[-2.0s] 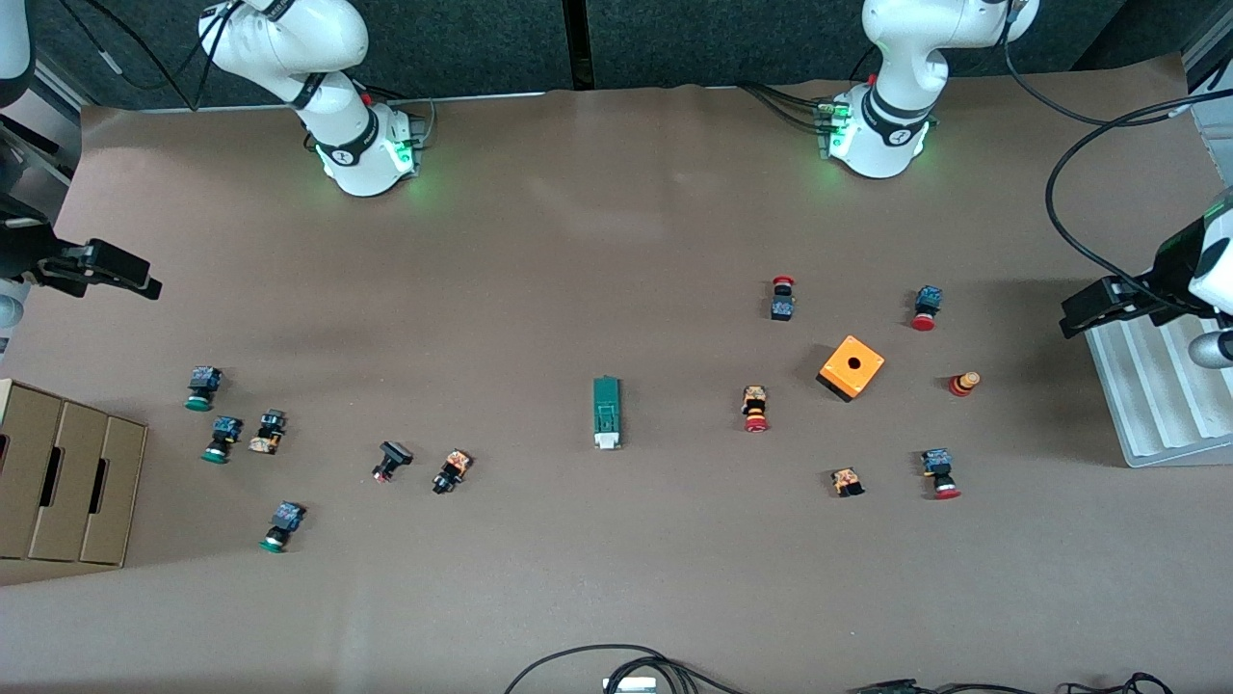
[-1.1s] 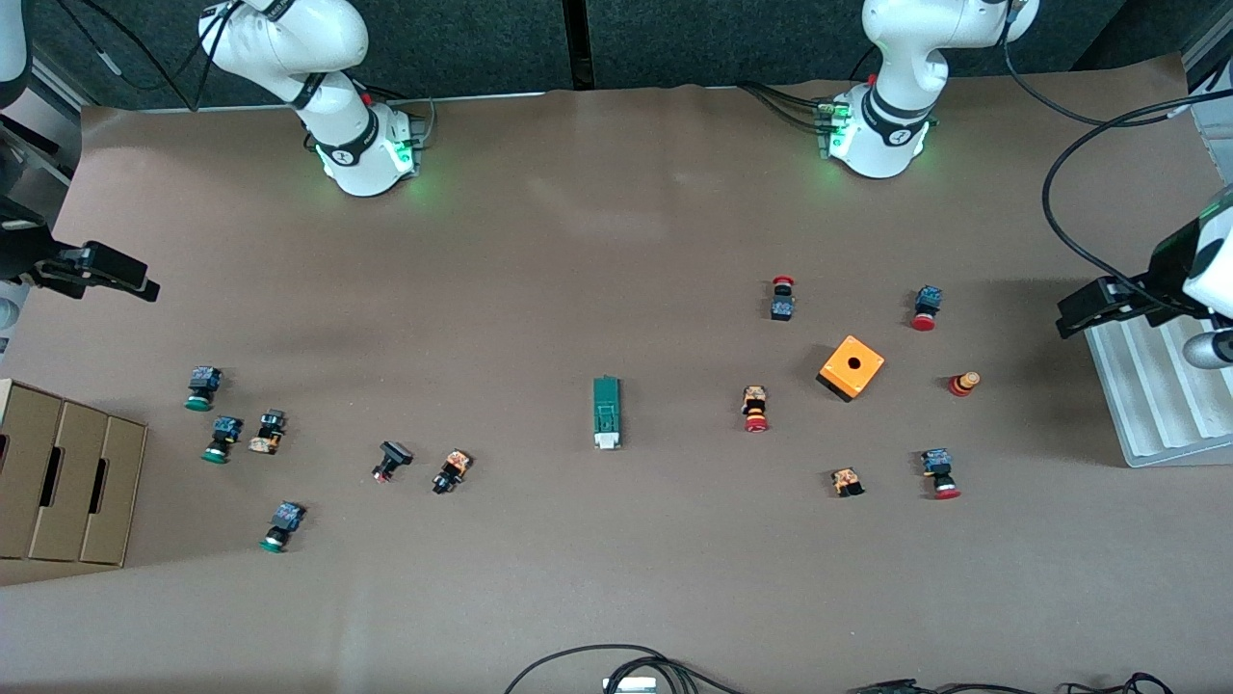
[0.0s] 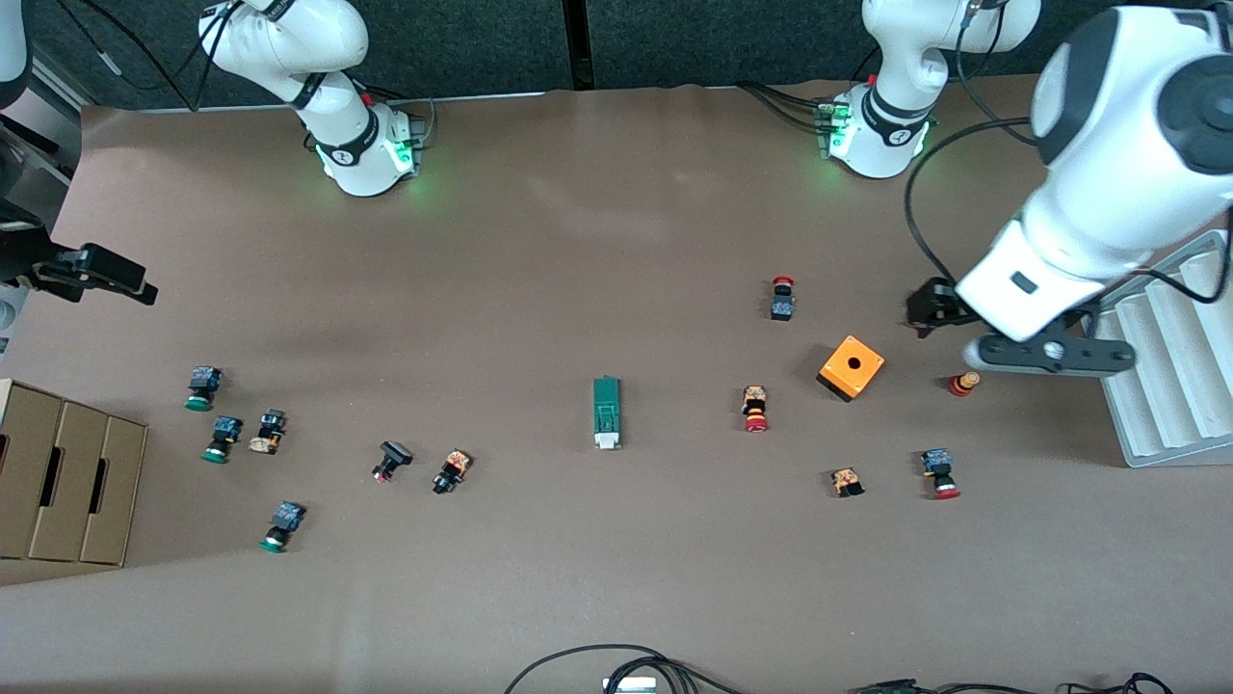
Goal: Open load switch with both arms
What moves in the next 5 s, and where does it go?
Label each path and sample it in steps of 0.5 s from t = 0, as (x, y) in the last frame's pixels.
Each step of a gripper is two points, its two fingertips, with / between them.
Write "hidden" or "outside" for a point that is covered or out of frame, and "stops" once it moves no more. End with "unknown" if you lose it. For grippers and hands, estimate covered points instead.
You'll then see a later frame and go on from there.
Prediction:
robot's left gripper: (922, 331)/(1004, 336) (832, 338)/(918, 341) (715, 341)/(795, 339) (613, 310)/(683, 301) (569, 312)/(630, 302) (553, 326)/(609, 321) (569, 351)/(622, 347) (574, 366)/(625, 364) (586, 387)/(636, 384) (580, 393)/(629, 390) (579, 390)/(627, 388)
robot's right gripper: (83, 295)/(151, 298) (82, 295)/(150, 298) (81, 296)/(149, 299) (81, 296)/(149, 299) (85, 302)/(152, 306) (156, 329)/(219, 332) (278, 386)/(328, 411) (448, 391)/(484, 436) (544, 409)/(561, 464) (577, 414)/(586, 467) (596, 415)/(601, 465)

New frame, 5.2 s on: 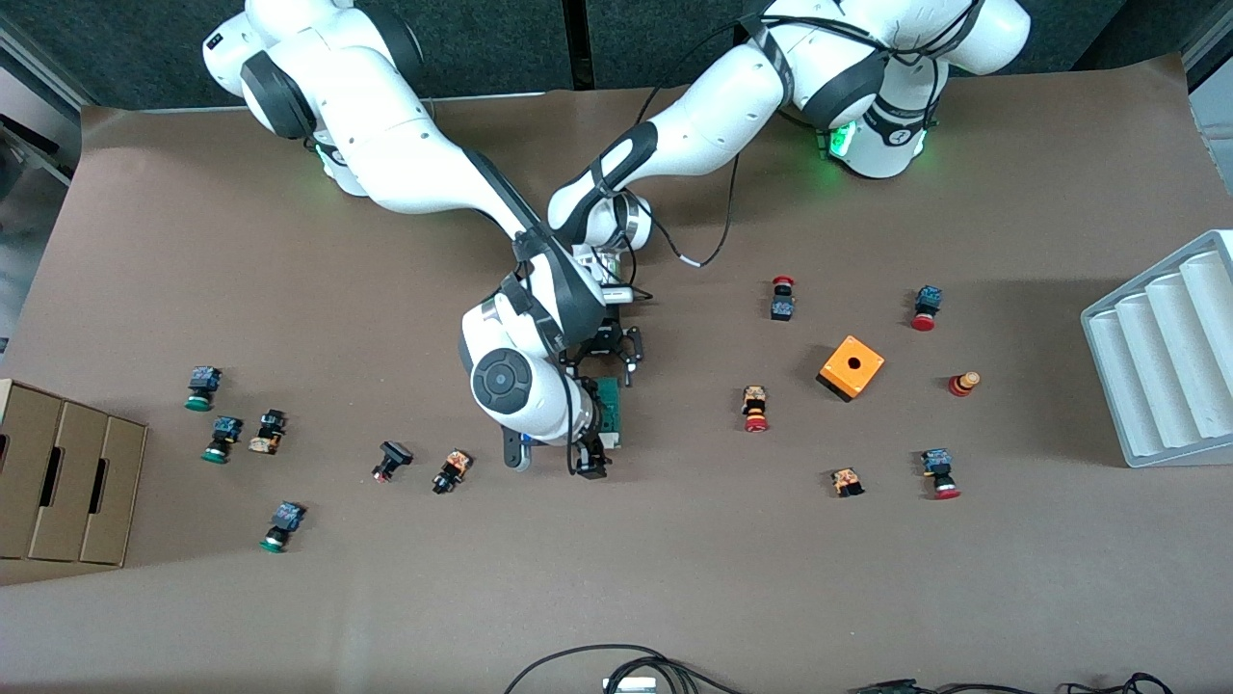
robot's right gripper: (602, 412)/(606, 461) (608, 412)/(612, 452) (605, 423)/(607, 457) (608, 429)/(610, 463) (610, 428)/(611, 457) (611, 429)/(612, 451) (612, 428)/(612, 449) (611, 426)/(612, 447) (610, 420)/(611, 441) stops

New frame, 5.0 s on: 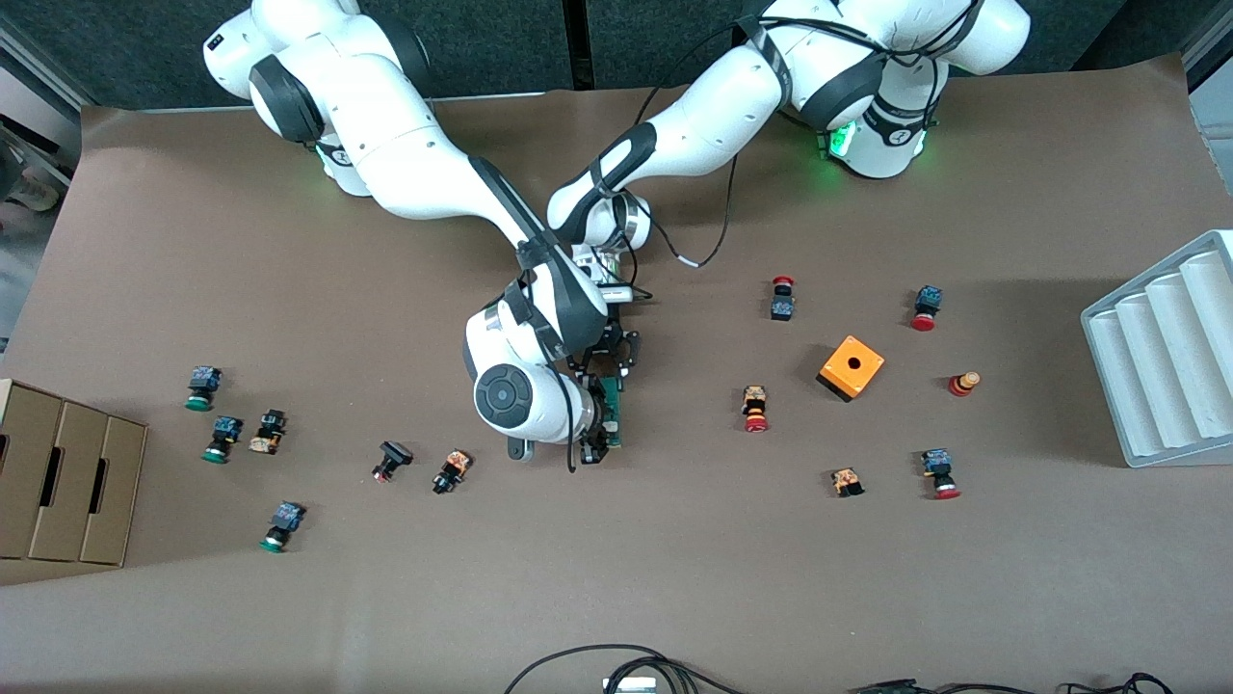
robot's right gripper: (609, 414)/(610, 434) (608, 412)/(609, 432) (606, 406)/(607, 427) (607, 402)/(608, 422) (609, 394)/(610, 414) (609, 384)/(611, 404) stops

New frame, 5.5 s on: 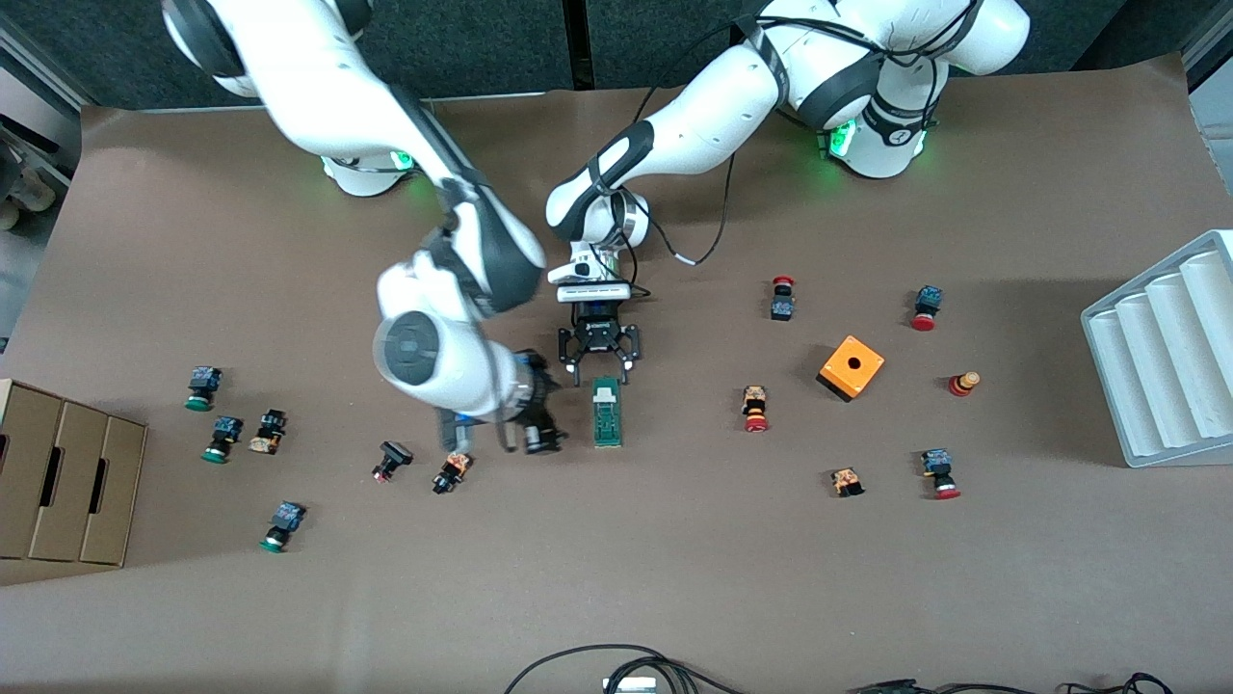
robot's left gripper: (579, 388)/(623, 386) (572, 386)/(621, 383) (570, 385)/(620, 381) (564, 376)/(615, 368) (556, 356)/(610, 345) (546, 315)/(605, 303) (543, 280)/(607, 269) (598, 300)/(673, 288) (635, 319)/(714, 312) (724, 333)/(813, 334) (870, 354)/(964, 360)
robot's right gripper: (551, 392)/(558, 436) (358, 381)/(390, 427) (152, 329)/(210, 343) (64, 329)/(133, 329) (65, 341)/(134, 340) (49, 342)/(120, 341) (44, 341)/(115, 341) (48, 342)/(119, 341) (55, 344)/(127, 342) stops

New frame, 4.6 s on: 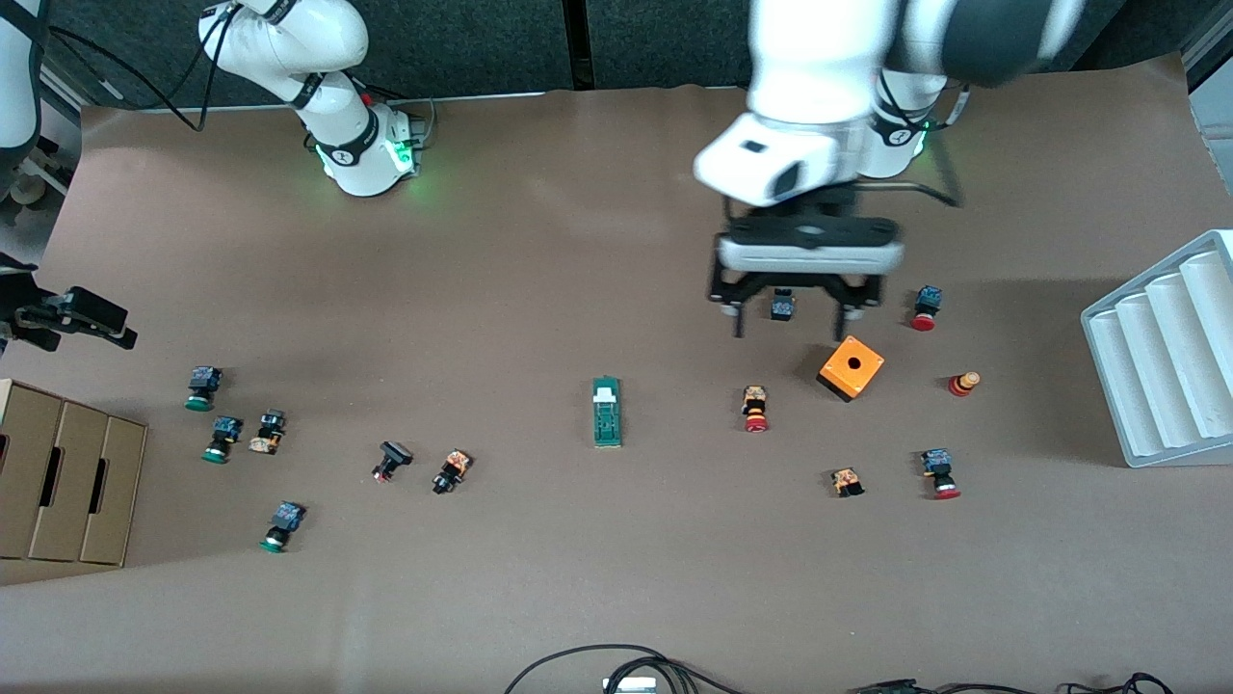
robot's left gripper: (742, 334)/(833, 337) (896, 359)/(988, 363) (1041, 384)/(1126, 374) (1082, 374)/(1163, 360) (1111, 366)/(1195, 359) (1143, 362)/(1227, 352) (1133, 361)/(1217, 352) (1126, 354)/(1208, 346) (1092, 320)/(1170, 313) (1073, 316)/(1151, 312) (1065, 325)/(1148, 323)
robot's right gripper: (59, 344)/(130, 343) (58, 344)/(129, 343) (57, 344)/(128, 342) (59, 344)/(130, 343) (39, 340)/(109, 342) (64, 345)/(134, 343) (88, 350)/(158, 345) (105, 352)/(174, 348) (111, 351)/(181, 344) (114, 353)/(187, 343) (94, 348)/(166, 340)

